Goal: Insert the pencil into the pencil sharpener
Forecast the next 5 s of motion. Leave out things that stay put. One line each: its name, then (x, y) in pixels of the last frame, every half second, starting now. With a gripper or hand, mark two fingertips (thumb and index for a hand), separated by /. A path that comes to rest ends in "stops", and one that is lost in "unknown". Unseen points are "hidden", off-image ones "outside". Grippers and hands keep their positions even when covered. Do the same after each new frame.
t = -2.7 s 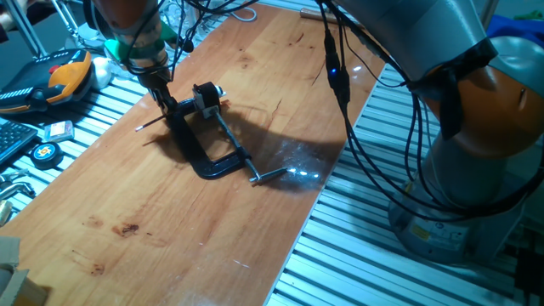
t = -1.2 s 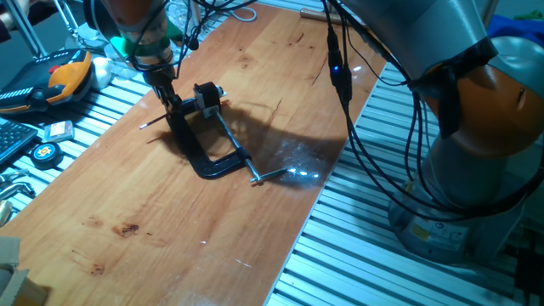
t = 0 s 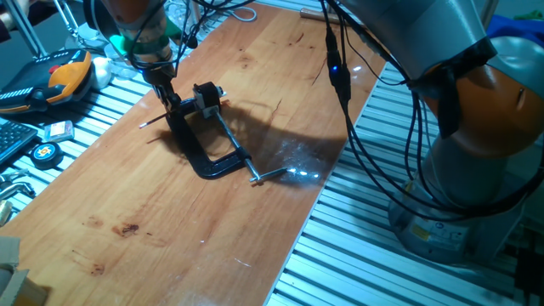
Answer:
gripper: (170, 113)/(171, 114) (171, 112)/(172, 114) (172, 112)/(173, 113) (173, 111)/(174, 113) (173, 111)/(175, 112) (175, 111)/(176, 112) (176, 110)/(178, 112) (178, 110)/(179, 111) stops

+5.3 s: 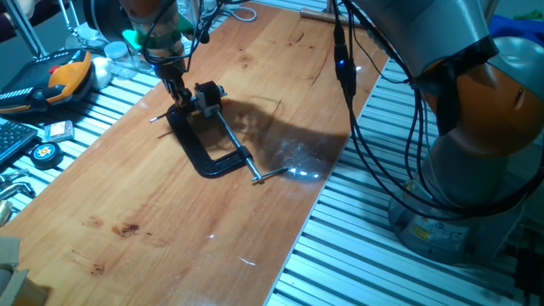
gripper: (180, 108)/(182, 109) (181, 108)/(182, 109) (180, 108)/(181, 109) (180, 108)/(182, 109) (181, 109)/(183, 110) (181, 108)/(184, 111) (178, 106)/(186, 113) (177, 105)/(186, 114) (176, 105)/(183, 111) (174, 102)/(180, 107) (170, 102)/(173, 104)

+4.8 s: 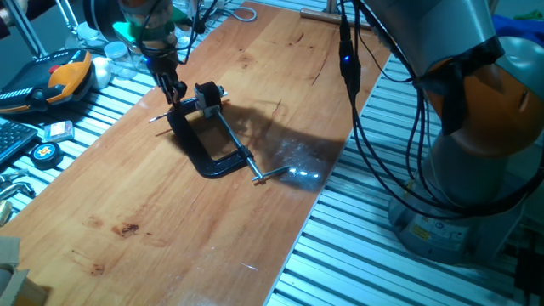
human hand: (8, 9)/(4, 3) (10, 7)/(6, 2) (12, 6)/(8, 2) (13, 6)/(10, 2) (16, 6)/(13, 2) (21, 7)/(18, 2) (26, 8)/(23, 2) (35, 14)/(33, 6) (40, 14)/(40, 6) (41, 9)/(41, 2) (41, 7)/(42, 1)
gripper: (170, 101)/(176, 106) (170, 103)/(170, 103) (172, 103)/(172, 103) (173, 103)/(173, 103) (172, 101)/(172, 101) (171, 101)/(171, 101) (171, 101)/(171, 101) (171, 101)/(171, 101) (171, 97)/(171, 97) (174, 88)/(174, 88) (183, 88)/(183, 88)

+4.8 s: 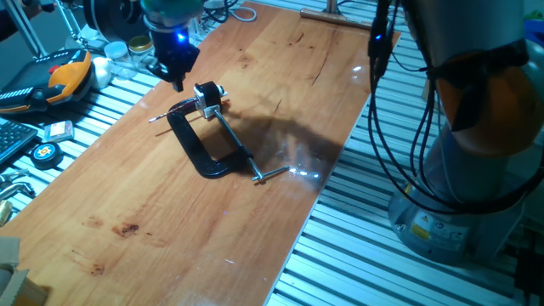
human hand: (42, 8)/(42, 2) (41, 6)/(42, 1) (42, 8)/(43, 2) (44, 10)/(45, 3) (46, 14)/(47, 6) (47, 16)/(49, 7) (49, 13)/(50, 5) (50, 11)/(51, 3) (53, 14)/(54, 5) stops
gripper: (177, 88)/(177, 88) (190, 86)/(190, 86) (194, 82)/(194, 82) (194, 82)/(194, 82) (194, 81)/(194, 81) (196, 82)/(196, 82) (202, 74)/(202, 74) (205, 69)/(205, 69) (210, 77)/(210, 77) (214, 84)/(214, 84) (216, 87)/(216, 87)

